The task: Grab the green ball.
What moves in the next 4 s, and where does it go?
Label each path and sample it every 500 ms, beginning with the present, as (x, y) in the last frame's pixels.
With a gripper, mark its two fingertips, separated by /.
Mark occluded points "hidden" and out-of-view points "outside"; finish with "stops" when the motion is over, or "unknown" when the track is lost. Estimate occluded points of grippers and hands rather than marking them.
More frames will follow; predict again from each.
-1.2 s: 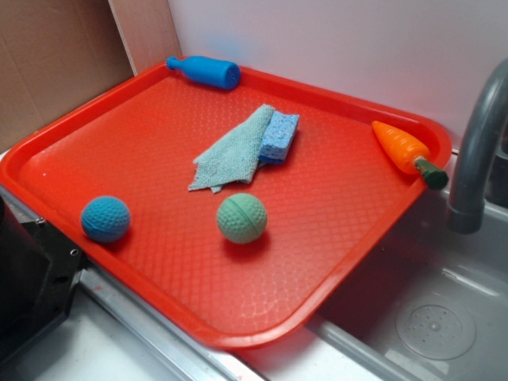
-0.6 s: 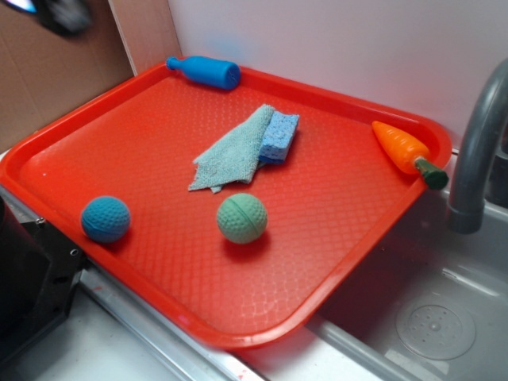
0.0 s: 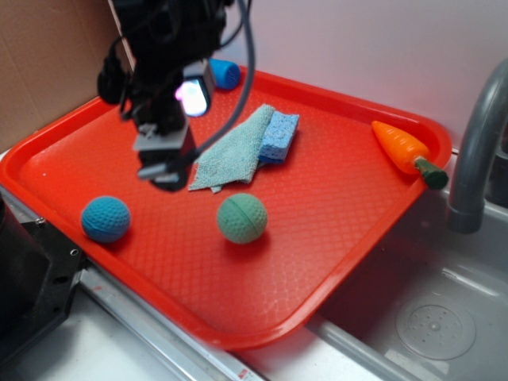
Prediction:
green dimpled ball: (241, 218) (244, 225) (240, 230) (229, 222) (222, 220) (215, 216) (213, 215) (214, 217) hidden
robot's right gripper: (212, 126)/(199, 179) (245, 175)/(210, 221) (277, 222)/(237, 268) (231, 207)/(209, 233) (225, 209)/(207, 231) (229, 197)/(194, 241) (246, 220)/(214, 260) (230, 220)/(212, 246) (148, 120)/(146, 141)

